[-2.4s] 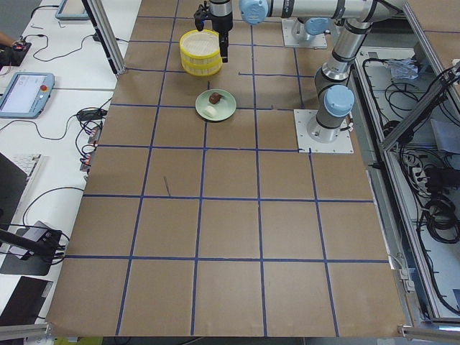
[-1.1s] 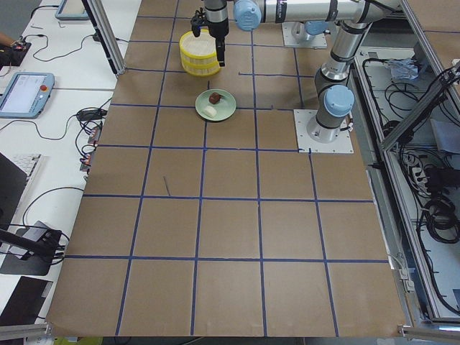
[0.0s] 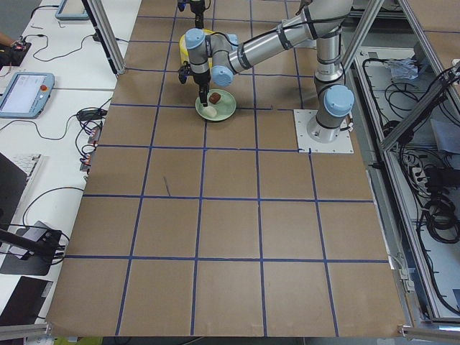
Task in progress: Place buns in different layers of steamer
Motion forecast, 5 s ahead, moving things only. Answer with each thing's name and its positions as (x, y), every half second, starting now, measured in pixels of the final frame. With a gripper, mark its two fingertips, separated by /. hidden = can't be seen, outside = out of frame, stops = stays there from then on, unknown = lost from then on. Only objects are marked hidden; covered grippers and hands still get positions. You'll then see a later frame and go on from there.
white bun: (210, 111) (210, 111) (207, 107) (201, 97) (202, 93) (202, 90) (202, 86) (199, 72) (197, 58) (195, 55) (192, 58)
yellow steamer layer: (200, 48) (200, 48) (200, 47) (199, 44) (199, 41) (198, 38) (198, 35) (198, 31) (198, 26) (198, 24) (199, 22)
robot's left gripper: (206, 106)/(207, 94) (206, 114)/(208, 103) (206, 112)/(206, 107) (199, 97)/(199, 95) (199, 87)/(199, 85) (199, 86)/(199, 84) (200, 86)/(200, 84) (200, 85)/(200, 83) (200, 66)/(200, 65) (195, 48)/(193, 46) (197, 46)/(191, 36)
robot's right gripper: (201, 38)/(202, 29) (202, 37)/(203, 34) (203, 34)/(203, 33) (204, 27)/(204, 26) (205, 30)/(205, 27) (203, 36)/(205, 30) (205, 36)/(206, 35) (205, 32)/(205, 32) (202, 17)/(203, 17) (203, 10)/(203, 9) (203, 9)/(203, 9)

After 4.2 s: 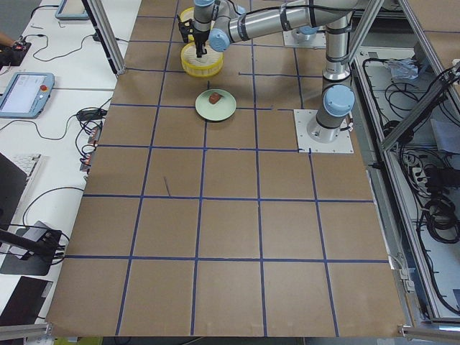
brown bun: (215, 98) (215, 98) (215, 98) (215, 98) (215, 98) (215, 98) (215, 97) (215, 97) (211, 88) (206, 75) (202, 54)
yellow steamer layer: (198, 24) (198, 23) (199, 22) (198, 27) (197, 34) (196, 43) (198, 46) (201, 47) stops
robot's left gripper: (199, 58)/(198, 56) (194, 45)/(193, 43) (197, 47)/(190, 33) (192, 66)/(191, 50) (198, 86)/(198, 70) (206, 97)/(206, 82) (211, 103)/(210, 89) (211, 102)/(211, 92) (210, 97)/(209, 95) (203, 81)/(203, 79) (200, 58)/(200, 57)
robot's right gripper: (202, 12)/(202, 12) (203, 10)/(203, 9) (203, 9)/(203, 8) (203, 10)/(203, 9) (204, 24)/(204, 23) (206, 34)/(207, 33) (208, 36)/(209, 35) (211, 36)/(212, 35) (211, 36)/(212, 35) (208, 37)/(212, 30) (204, 18)/(208, 8)

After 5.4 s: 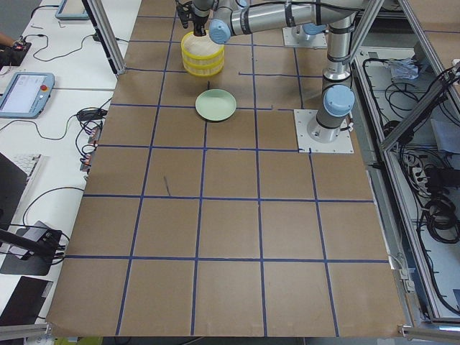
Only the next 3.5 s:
brown bun: (199, 32) (193, 38) (188, 44) stops
robot's left gripper: (196, 34)/(196, 33) (193, 34)/(191, 29) (194, 39)/(189, 21) (192, 49)/(193, 32) (217, 59)/(216, 43) (225, 59)/(223, 43) (226, 60)/(224, 43) (227, 62)/(225, 47)

